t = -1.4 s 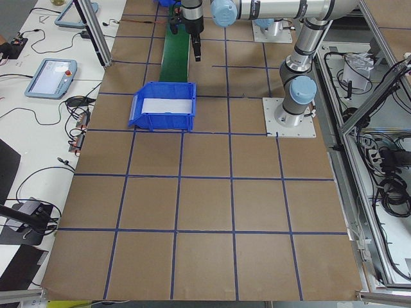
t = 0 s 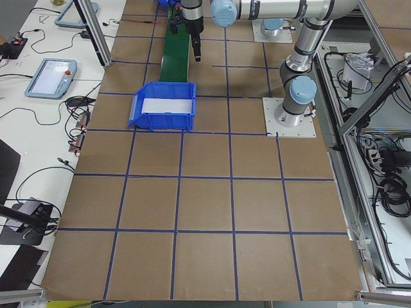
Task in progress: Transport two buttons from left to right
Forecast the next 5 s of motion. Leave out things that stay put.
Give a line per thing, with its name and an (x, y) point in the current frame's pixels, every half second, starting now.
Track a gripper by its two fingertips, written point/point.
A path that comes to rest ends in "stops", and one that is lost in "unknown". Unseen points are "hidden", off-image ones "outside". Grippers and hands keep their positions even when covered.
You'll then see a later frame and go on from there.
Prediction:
robot's right gripper: (182, 7)/(169, 7) (183, 10)/(170, 10) (180, 10)/(172, 10) outside outside outside outside outside outside outside outside

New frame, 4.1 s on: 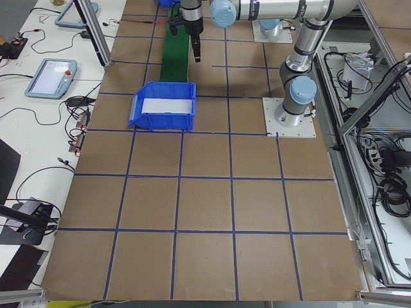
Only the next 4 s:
robot's left gripper: (198, 62)/(196, 49) (194, 64)/(193, 52) (197, 60)/(195, 47) (201, 54)/(201, 42) (200, 55)/(199, 42) (199, 56)/(198, 43) (211, 47)/(210, 34) (207, 48)/(207, 35) (201, 50)/(202, 38)

